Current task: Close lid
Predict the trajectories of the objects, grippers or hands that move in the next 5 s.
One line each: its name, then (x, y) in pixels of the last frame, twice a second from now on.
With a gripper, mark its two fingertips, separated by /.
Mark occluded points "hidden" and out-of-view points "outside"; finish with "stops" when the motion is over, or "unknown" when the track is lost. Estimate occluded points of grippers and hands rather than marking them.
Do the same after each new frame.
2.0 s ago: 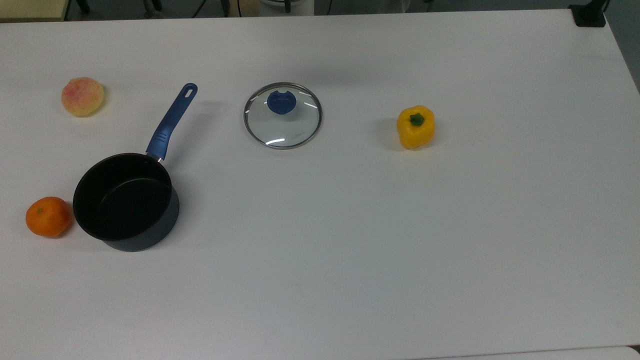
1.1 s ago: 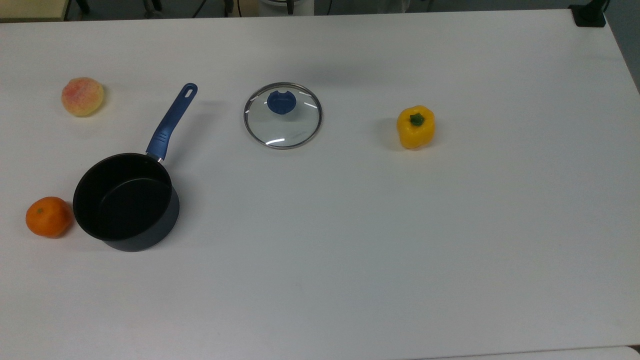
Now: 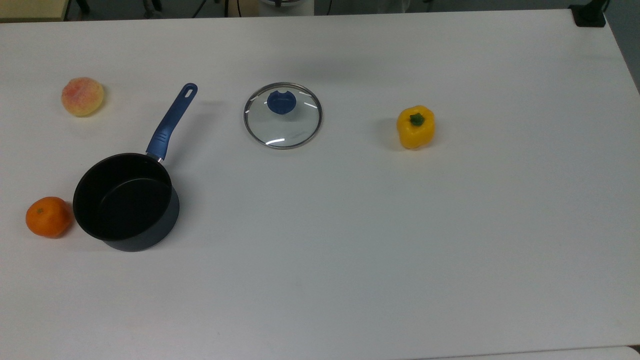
gripper: (219, 5)/(272, 6) (163, 14)/(212, 23) (133, 70)/(178, 84) (127, 97)/(170, 113) (150, 91)/(192, 106) (241, 89)/(284, 95) (272, 89)/(313, 92) (275, 106)/(315, 109) (276, 112)/(307, 114) stops

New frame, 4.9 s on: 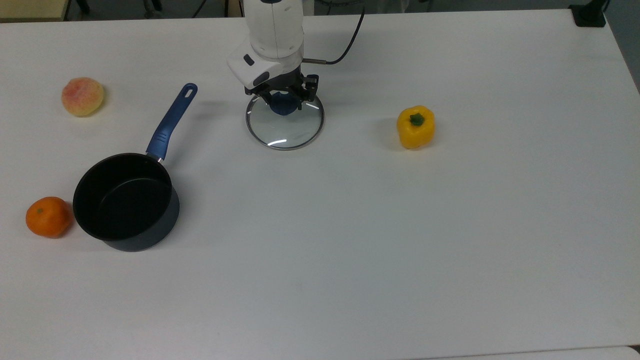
glass lid with blue knob: (285, 116) (284, 116) (283, 114) (281, 102) (279, 83) (261, 54) (212, 55) (163, 92) (134, 136) (114, 167) (103, 183)
gripper: (276, 112)/(305, 114) (270, 111)/(305, 114) (274, 112)/(302, 115) (272, 104)/(300, 107) (265, 74)/(297, 77) (245, 37)/(280, 41) (190, 31)/(224, 39) (138, 72)/(169, 85) (119, 118)/(146, 134) (101, 149)/(124, 168) (92, 162)/(114, 182)

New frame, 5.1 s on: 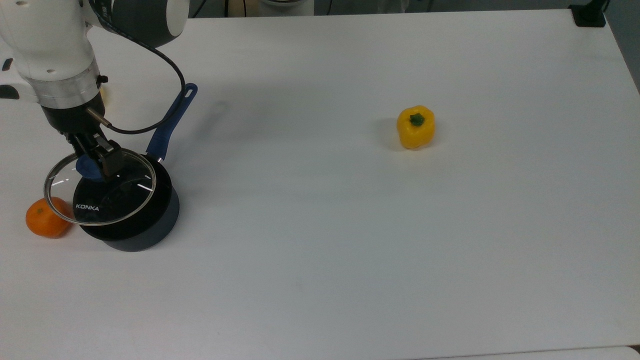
glass lid with blue knob: (100, 186) (106, 188) (115, 189) (118, 189) (125, 190) stops
gripper: (90, 163)/(112, 183) (96, 167)/(117, 186) (104, 170)/(125, 189) (106, 170)/(128, 189) (111, 173)/(133, 192) (110, 171)/(140, 196) (97, 149)/(129, 176) (127, 39)/(166, 62) outside outside (213, 26)/(268, 23)

